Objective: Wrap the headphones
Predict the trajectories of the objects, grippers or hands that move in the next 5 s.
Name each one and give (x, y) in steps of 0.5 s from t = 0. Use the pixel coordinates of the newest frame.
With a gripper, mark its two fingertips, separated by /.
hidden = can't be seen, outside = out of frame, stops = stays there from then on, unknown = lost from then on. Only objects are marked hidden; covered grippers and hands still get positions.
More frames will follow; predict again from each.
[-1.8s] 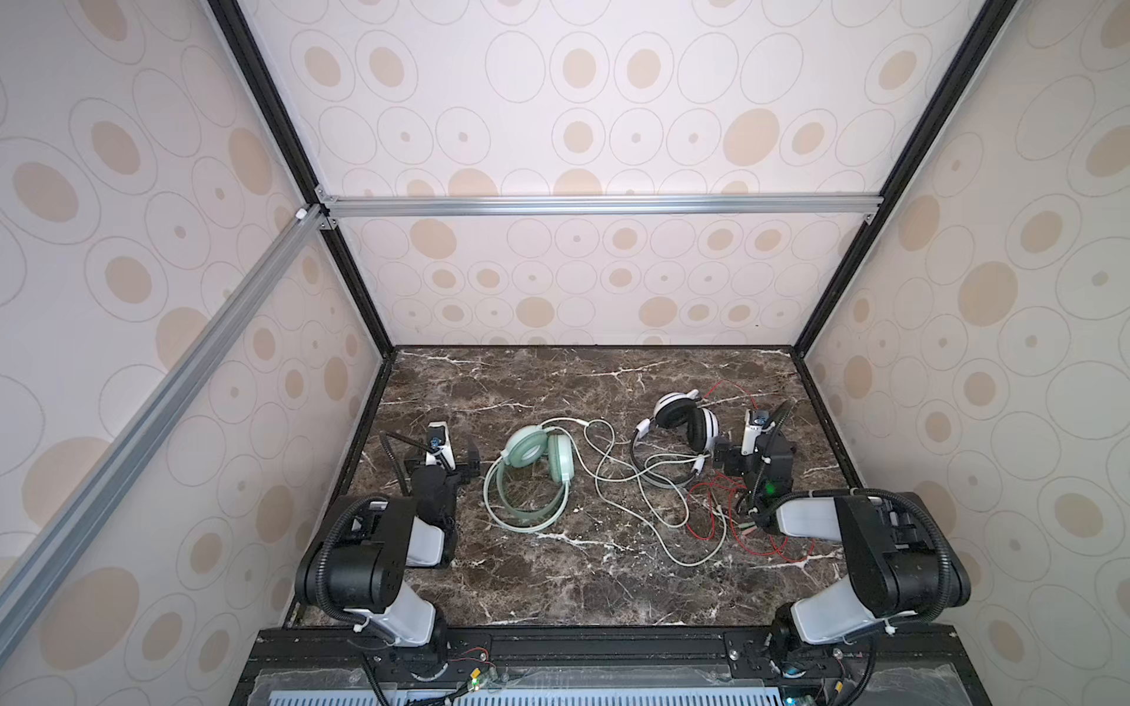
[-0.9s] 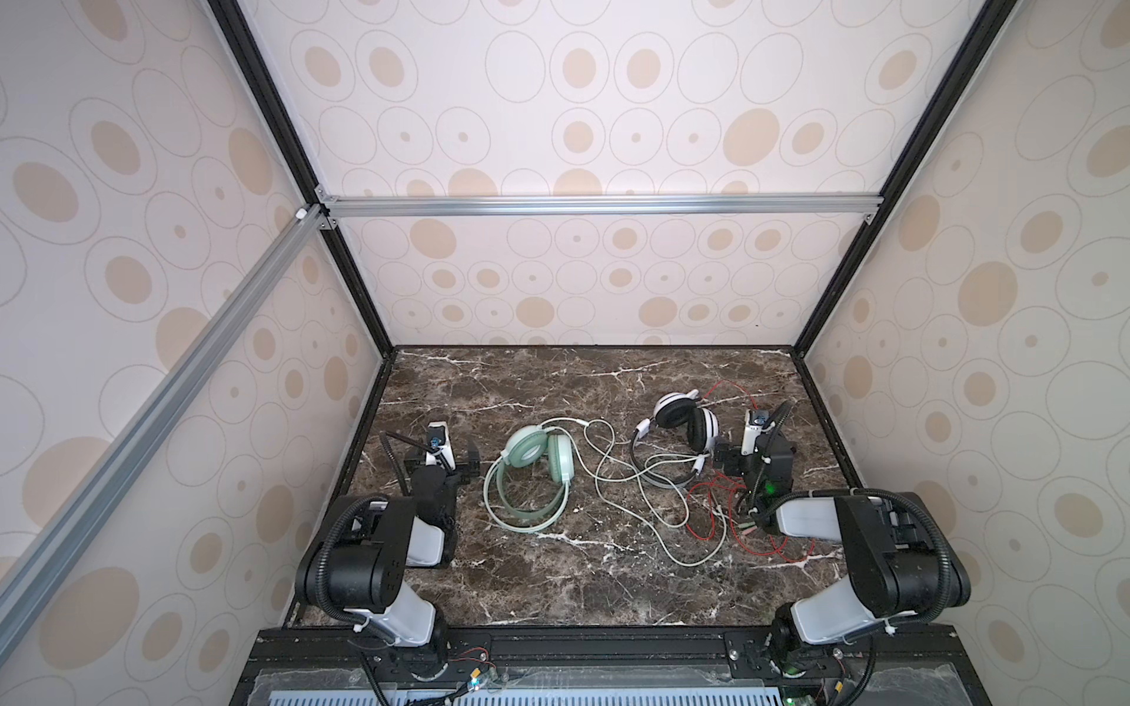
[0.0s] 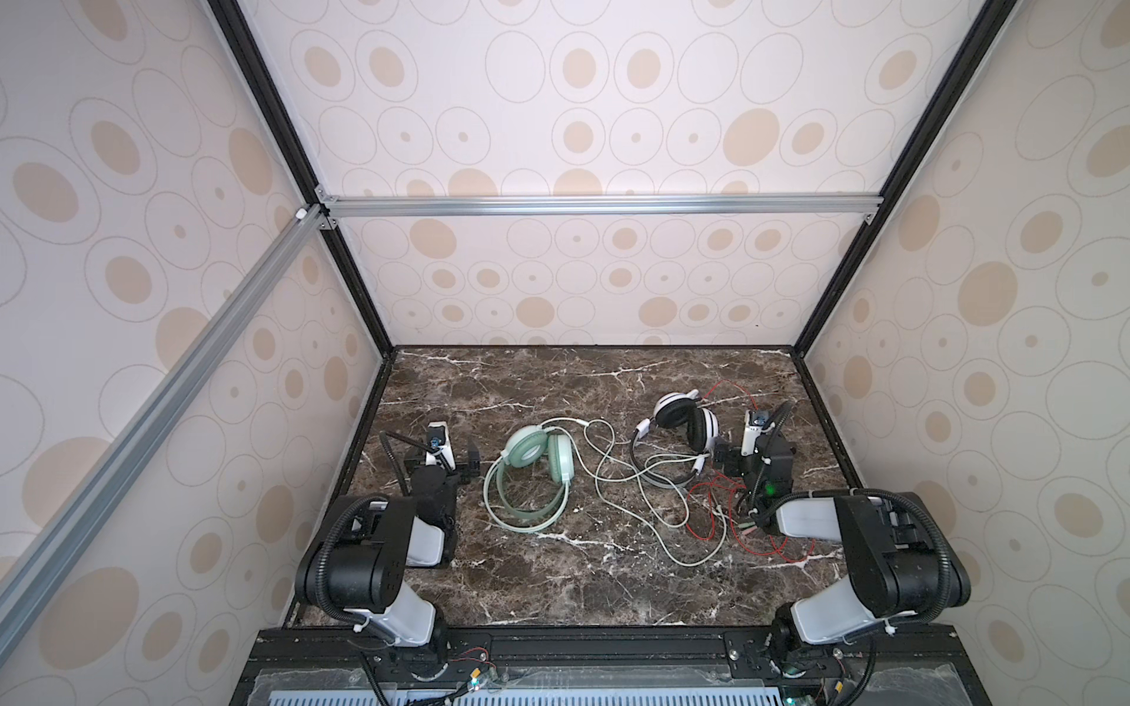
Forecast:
mint green headphones: (531, 471) (531, 471) (531, 471) (531, 471) (531, 471) (531, 471) (531, 471) (553, 449) (559, 441) stops
left gripper: (471, 443)/(478, 469) (466, 432)/(476, 463) (457, 415)/(470, 447) (486, 448)/(494, 476) (505, 475)/(511, 500) (511, 489)/(517, 510) (512, 486)/(516, 507) (523, 455)/(518, 476) (526, 437)/(519, 457) (529, 435)/(522, 454) (532, 445)/(523, 464)
right gripper: (720, 438)/(715, 461) (717, 432)/(713, 456) (708, 417)/(706, 445) (678, 438)/(679, 466) (662, 453)/(664, 481) (662, 455)/(664, 483) (649, 443)/(653, 469) (648, 422)/(652, 448) (654, 416)/(657, 442) (660, 415)/(664, 441) (664, 415)/(668, 441)

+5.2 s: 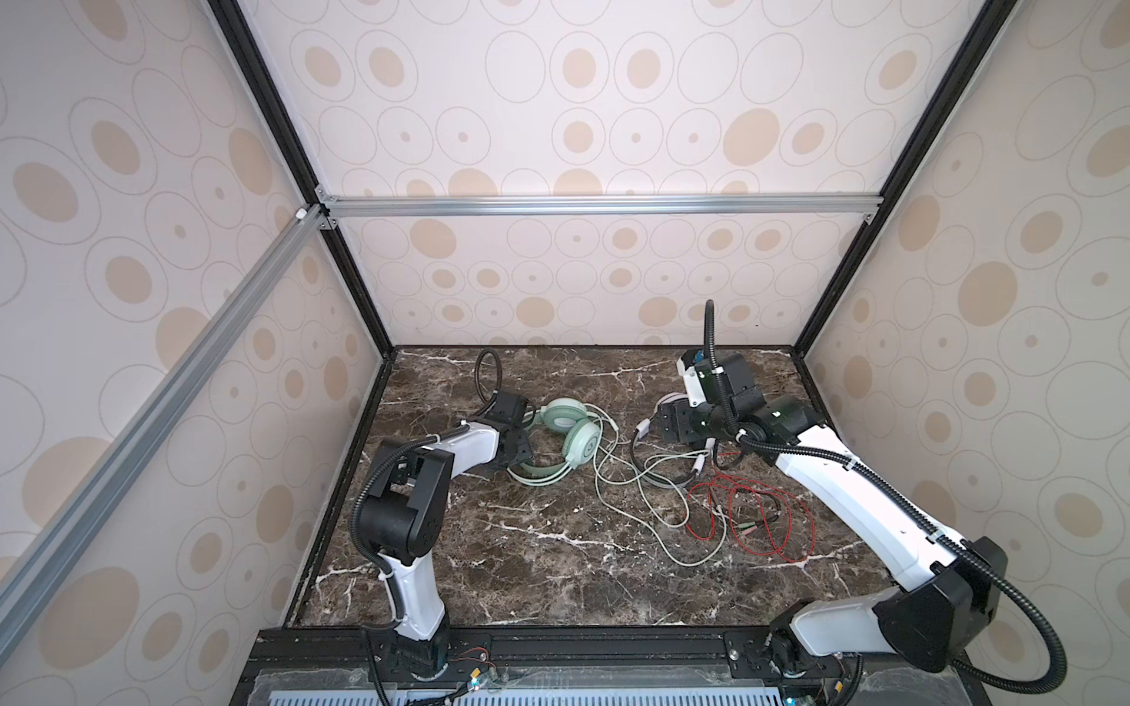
mint green headphones: (560, 439) (560, 439) (554, 431) (549, 369) (560, 346) (565, 337) (570, 326) (576, 307) (577, 299) (576, 292) (568, 287)
left gripper: (531, 448)/(523, 468) (533, 448)/(524, 466) (516, 432)/(510, 443) (501, 369)/(498, 378) (500, 349)/(498, 358) (501, 343)/(500, 351) (503, 332)/(503, 341) (509, 311)/(509, 321) (510, 303)/(510, 313) (507, 299)/(507, 310) (499, 299)/(499, 310)
right gripper: (666, 415)/(669, 441) (664, 415)/(667, 443) (662, 427)/(666, 454) (667, 439)/(673, 468) (664, 445)/(669, 473) (645, 446)/(652, 473) (630, 445)/(637, 471) (629, 437)/(636, 461) (631, 434)/(637, 455) (632, 445)/(637, 460) (643, 454)/(646, 464)

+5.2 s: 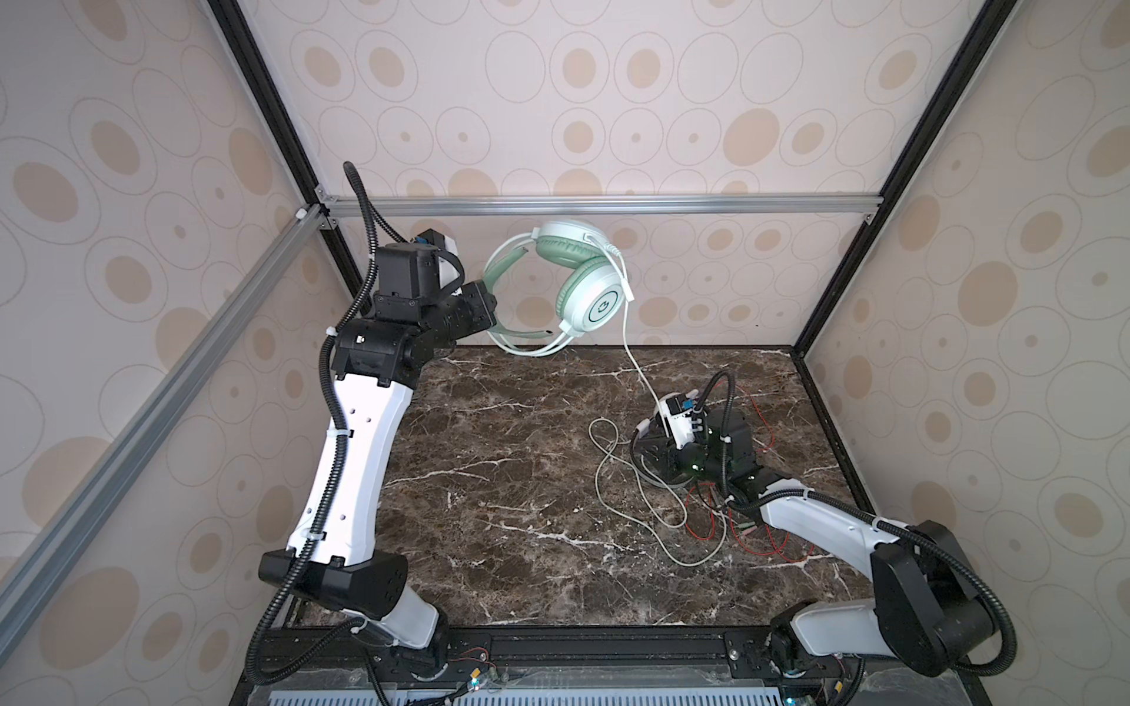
mint green headphones: (563, 284) (541, 297) (528, 304) (525, 323) (535, 379) (549, 424) (568, 449) (583, 457) (593, 441) (600, 417) (604, 396)
pale green headphone cable: (652, 468) (646, 469) (641, 471) (634, 476) (633, 492) (631, 498) (627, 488) (628, 479) (628, 475) (626, 469) (623, 461)
left gripper: (494, 300)/(494, 311) (477, 318)/(479, 329) (468, 329)/(470, 339) (470, 344)/(470, 354) (483, 389)/(483, 399) (498, 422)/(497, 433) (511, 435)/(510, 445) (526, 431)/(524, 442) (535, 410)/(533, 420) (539, 385)/(537, 395) (539, 365)/(538, 375)
right gripper: (650, 459)/(652, 466) (663, 466)/(664, 473) (666, 483)/(668, 489) (660, 499)/(664, 504) (627, 480)/(632, 484) (606, 457)/(611, 460) (605, 428)/(610, 432) (613, 399)/(617, 404) (622, 390)/(625, 395) (637, 394)/(640, 401) (647, 408)/(649, 415)

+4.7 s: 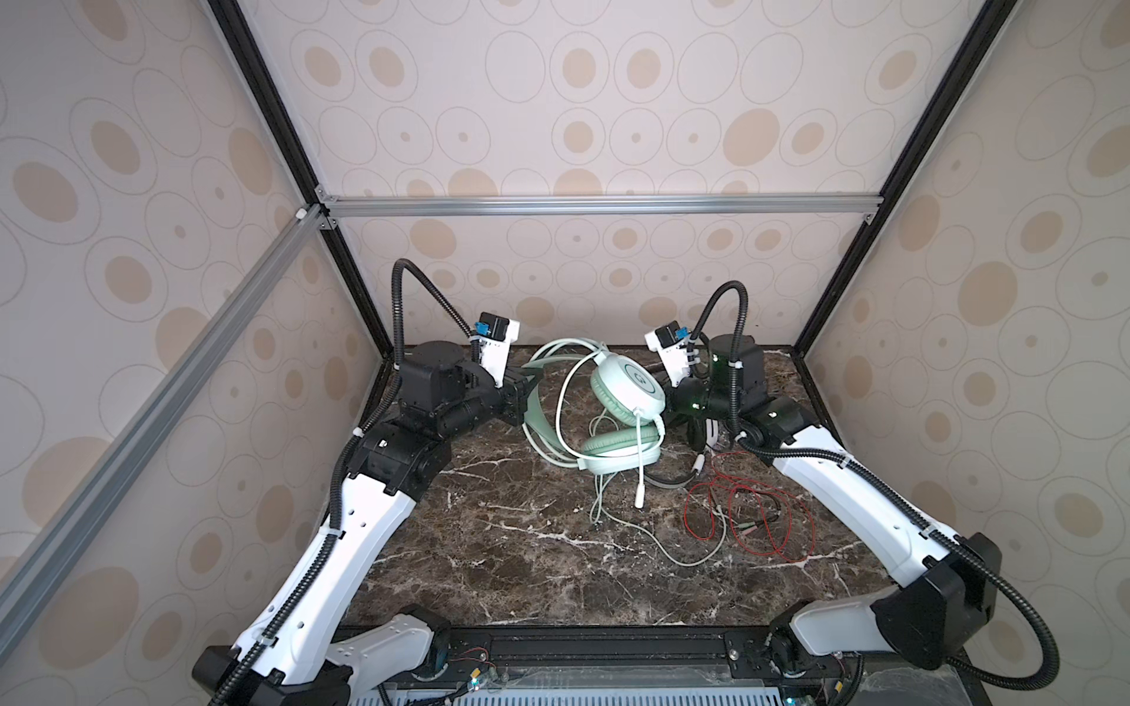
mint green headphones: (602, 408) (606, 385) (609, 376) (609, 367) (606, 350) (598, 341) (583, 345) (568, 349) (556, 358) (551, 376) (547, 402)
pale green headphone cable: (625, 466) (621, 457) (621, 454) (620, 448) (620, 445) (619, 451) (615, 455) (612, 459) (607, 466) (607, 477) (607, 485)
left gripper: (539, 376)/(537, 387) (540, 355)/(539, 365) (544, 349)/(542, 360) (546, 342)/(544, 353) (538, 333)/(536, 344) (530, 332)/(530, 343) (519, 346)/(519, 357) (509, 361)/(509, 372) (500, 376)/(500, 387) (498, 387)/(498, 397) (501, 402)/(500, 413)
right gripper: (646, 399)/(648, 406) (648, 417)/(650, 424) (629, 431)/(630, 438) (597, 438)/(599, 445) (595, 442)/(597, 449) (608, 459)/(612, 466) (614, 489)/(618, 495) (620, 519)/(624, 523) (623, 537)/(629, 540) (614, 519)/(620, 522) (604, 499)/(609, 503)

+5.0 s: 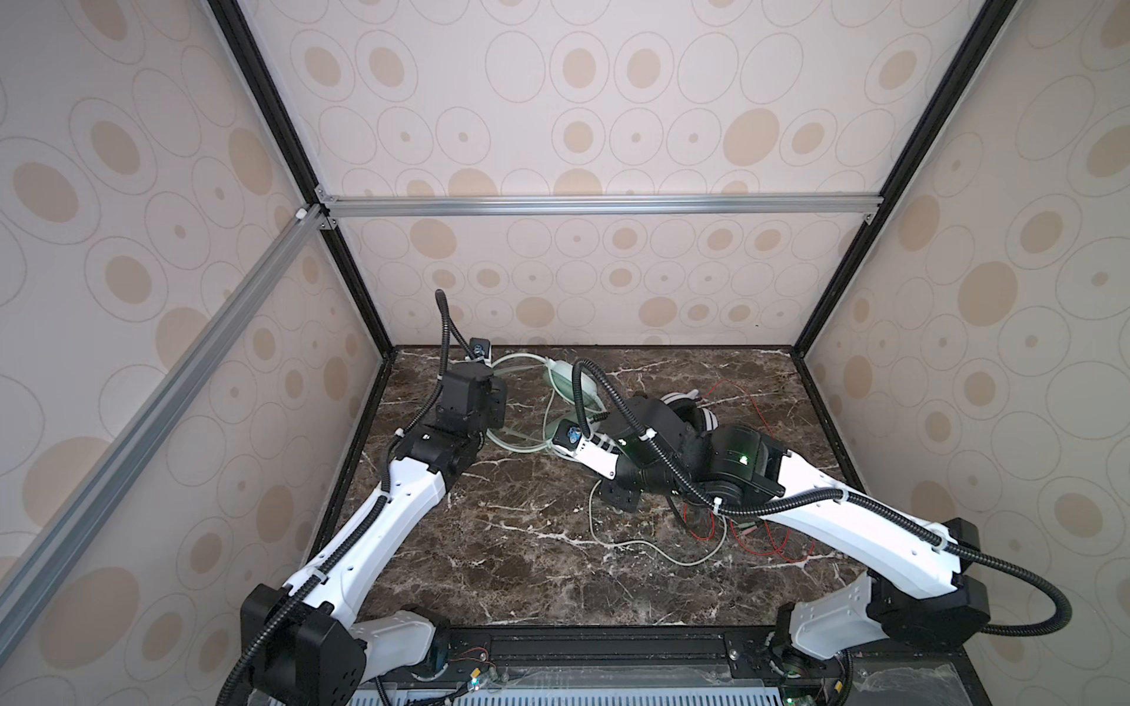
mint green headphones: (547, 402) (555, 423) (560, 436) (567, 448) (569, 451) (569, 453) (571, 456) (573, 457) (577, 457) (585, 455) (589, 450)
left gripper: (501, 402)/(500, 413) (510, 413)/(507, 423) (516, 419)/(513, 429) (523, 426)/(519, 436) (524, 427)/(521, 438) (525, 428)/(522, 438) (529, 430)/(525, 441) stops
right gripper: (604, 499)/(609, 503) (605, 476)/(611, 479) (605, 458)/(610, 461) (598, 438)/(603, 442) (598, 440)/(603, 444) (594, 446)/(600, 450) (587, 450)/(592, 454) (589, 445)/(595, 449) (603, 429)/(609, 432) (612, 403)/(617, 408) (619, 394)/(622, 400)

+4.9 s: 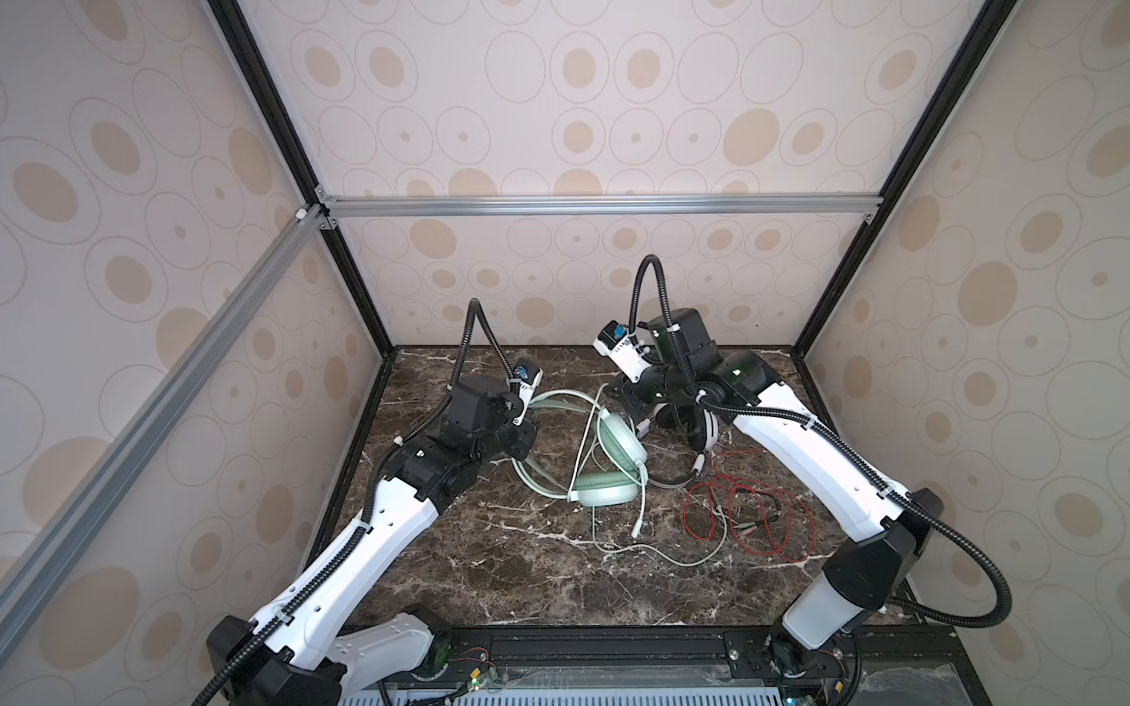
mint green headphones: (588, 452) (597, 441) (605, 424) (613, 396) (621, 377) (628, 363) (630, 357) (625, 345) (611, 324) (587, 309) (567, 316)
pale green headphone cable: (618, 482) (620, 475) (622, 467) (625, 454) (627, 444) (627, 437) (626, 434) (619, 431) (609, 431) (604, 442) (602, 459)
left gripper: (535, 427)/(531, 438) (537, 413)/(533, 424) (538, 398)/(536, 409) (541, 366)/(540, 376) (548, 340)/(546, 351) (555, 329)/(553, 340) (557, 326)/(556, 336) (552, 321)/(550, 332) (536, 315)/(537, 325) (518, 317)/(520, 328) (507, 323)/(508, 334)
right gripper: (618, 395)/(621, 401) (625, 387)/(629, 394) (634, 393)/(636, 400) (640, 406)/(642, 413) (630, 414)/(632, 421) (612, 418)/(613, 425) (597, 421)/(599, 428) (586, 423)/(588, 430) (578, 438)/(580, 445) (584, 472)/(586, 479) (595, 496)/(599, 503)

